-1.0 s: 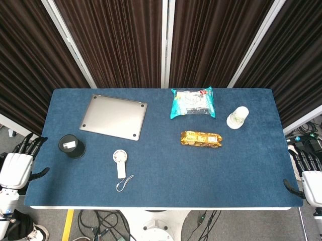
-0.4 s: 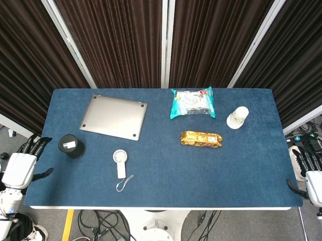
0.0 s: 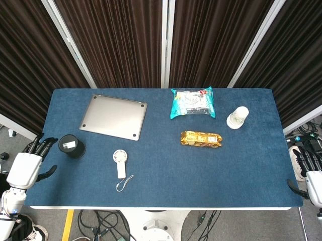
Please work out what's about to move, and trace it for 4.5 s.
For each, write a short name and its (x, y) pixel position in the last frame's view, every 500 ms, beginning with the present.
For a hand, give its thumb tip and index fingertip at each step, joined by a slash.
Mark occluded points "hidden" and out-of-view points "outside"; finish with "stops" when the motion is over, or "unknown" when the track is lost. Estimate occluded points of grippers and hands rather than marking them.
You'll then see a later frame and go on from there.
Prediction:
left robot hand: (56, 165)/(58, 139) (70, 169)/(72, 154) (102, 180)/(116, 166) (109, 178)/(123, 165) (107, 176)/(120, 164) (107, 176)/(120, 164) (107, 176)/(120, 164) (107, 176)/(119, 164) (108, 171)/(116, 162) (93, 158)/(101, 146)

